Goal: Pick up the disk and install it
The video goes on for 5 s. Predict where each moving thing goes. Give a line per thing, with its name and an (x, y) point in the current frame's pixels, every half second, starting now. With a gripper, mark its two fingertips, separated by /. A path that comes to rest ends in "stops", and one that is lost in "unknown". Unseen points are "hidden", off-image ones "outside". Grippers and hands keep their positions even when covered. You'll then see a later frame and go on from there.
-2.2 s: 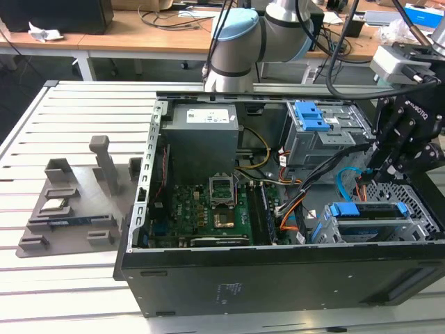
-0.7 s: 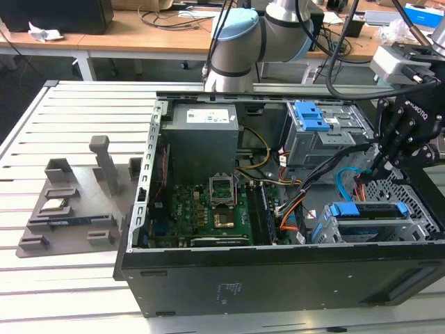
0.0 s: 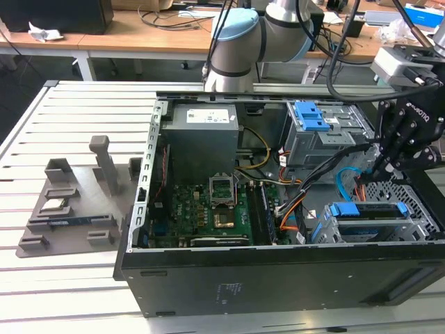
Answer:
black SATA power connector: (371, 177) (371, 179) (372, 180) (373, 182) (373, 183) (374, 185) (375, 188) (376, 192) (377, 197) (378, 202) (378, 205)
black Robotiq gripper: (371, 174)/(374, 180) (371, 176)/(375, 181) (372, 178)/(375, 183) (372, 180)/(375, 185) (372, 182)/(375, 187) (372, 184)/(376, 189) (373, 187)/(377, 192) (374, 191)/(378, 196) (375, 195)/(379, 200) (376, 199)/(380, 204) (377, 201)/(380, 207)

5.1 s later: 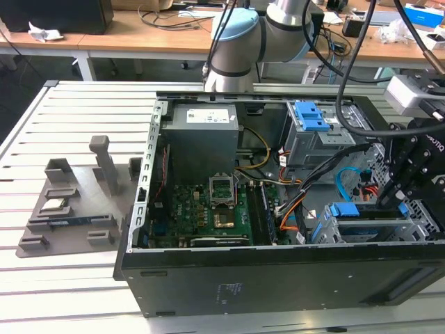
black Robotiq gripper: (377, 202)/(380, 207) (377, 202)/(380, 208) (377, 203)/(381, 209) (377, 204)/(381, 209) (380, 197)/(384, 203) (384, 191)/(388, 196) (387, 184)/(391, 190) (391, 178)/(395, 184) (394, 172)/(398, 178) (396, 168)/(400, 174) (395, 168)/(400, 174)

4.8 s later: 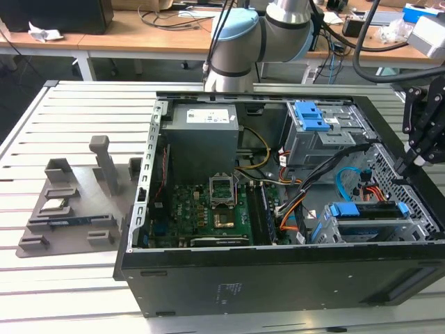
black Robotiq gripper: (396, 168)/(400, 174) (395, 167)/(400, 174) (394, 165)/(402, 177) (391, 162)/(404, 181) (389, 162)/(401, 181) (385, 162)/(396, 182) (382, 162)/(393, 182) (376, 164)/(387, 182) (373, 166)/(383, 183) (370, 168)/(380, 185) (365, 163)/(375, 180)

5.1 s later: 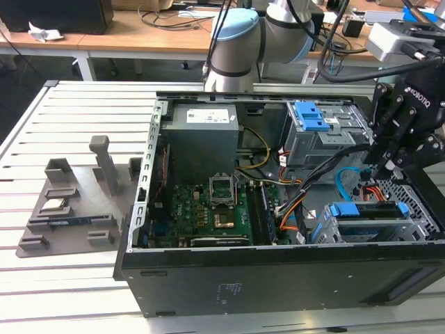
blue SATA data cable: (351, 181) (351, 181) (351, 182) (352, 183) (352, 184) (353, 186) (353, 187) stops
black Robotiq gripper: (364, 162)/(373, 179) (358, 166)/(366, 182) (355, 170)/(362, 185) (356, 176)/(362, 189) (358, 182)/(363, 192) (360, 187)/(364, 196) (361, 193)/(364, 199) (361, 195)/(365, 201) (362, 198)/(366, 204) (362, 200)/(366, 207) (362, 202)/(367, 208)

